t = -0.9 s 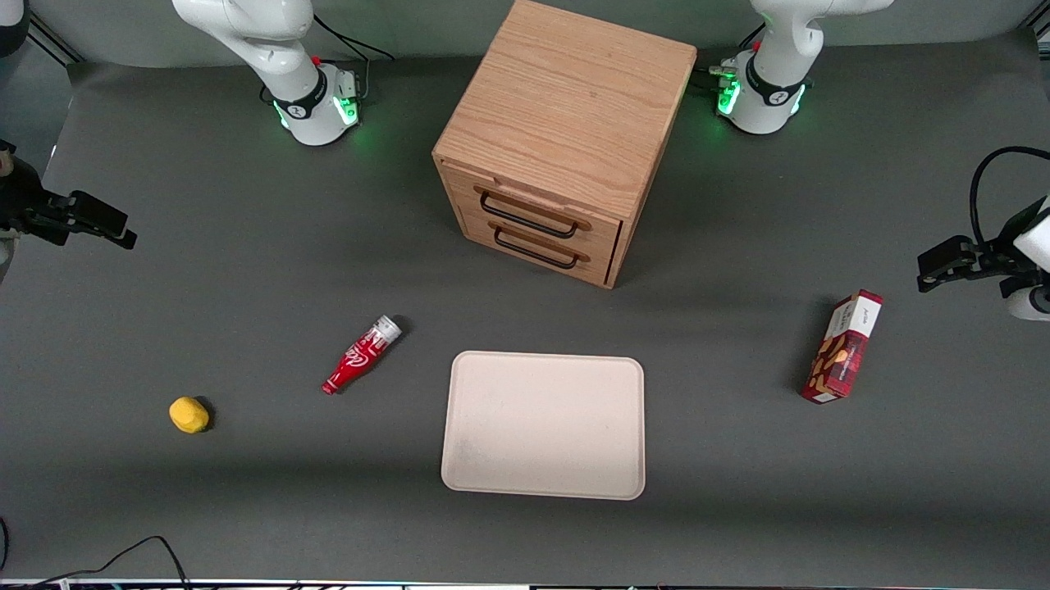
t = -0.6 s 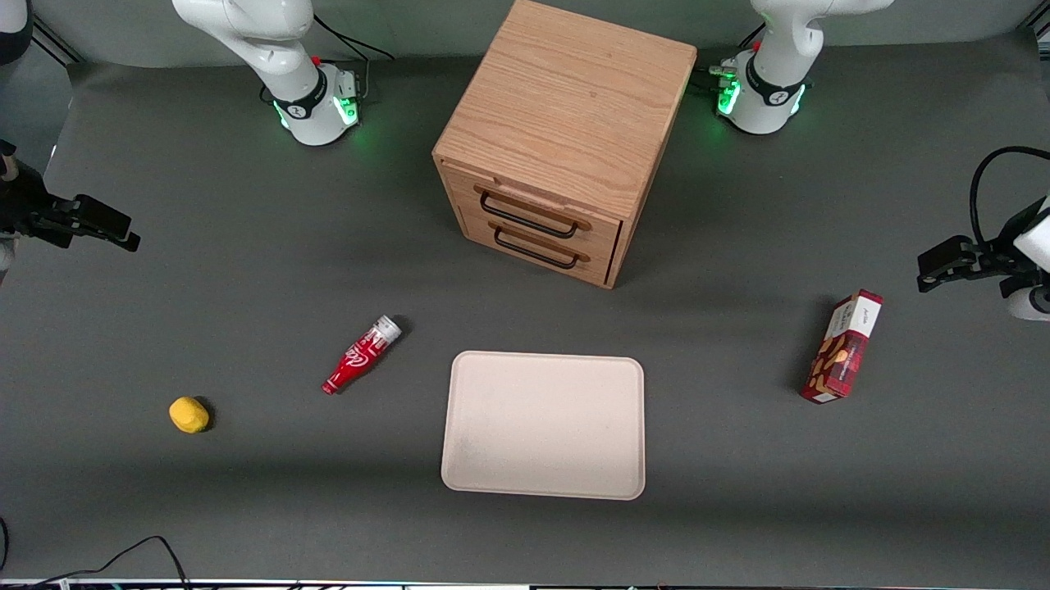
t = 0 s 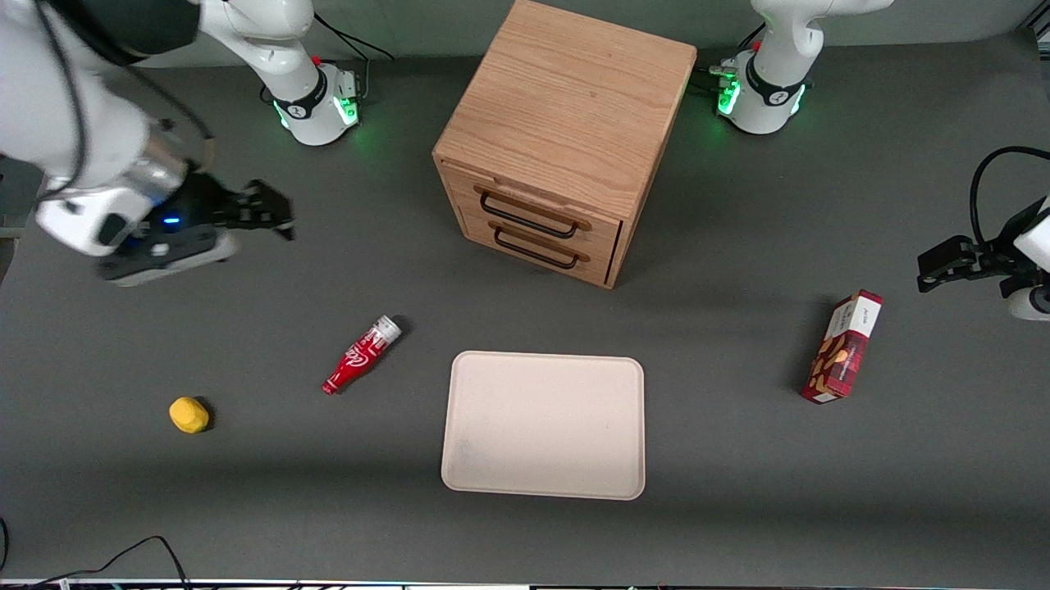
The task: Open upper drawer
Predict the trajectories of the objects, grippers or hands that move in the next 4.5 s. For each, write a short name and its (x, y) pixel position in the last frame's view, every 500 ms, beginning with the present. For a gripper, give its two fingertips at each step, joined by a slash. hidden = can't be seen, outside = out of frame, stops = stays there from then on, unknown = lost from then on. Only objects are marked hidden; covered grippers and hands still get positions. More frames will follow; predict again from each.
upper wooden drawer: (559, 143) (559, 143) (559, 143) (559, 143) (559, 143) (550, 163) (528, 217) (513, 251) (509, 261) (509, 261)
gripper: (229, 253)/(291, 233) (397, 243)/(444, 202) (476, 247)/(507, 199) (499, 248)/(522, 202) (500, 260)/(522, 215) (497, 280)/(517, 235) (461, 335)/(482, 288) (436, 373)/(459, 325) (436, 376)/(463, 327) (374, 378)/(411, 327)

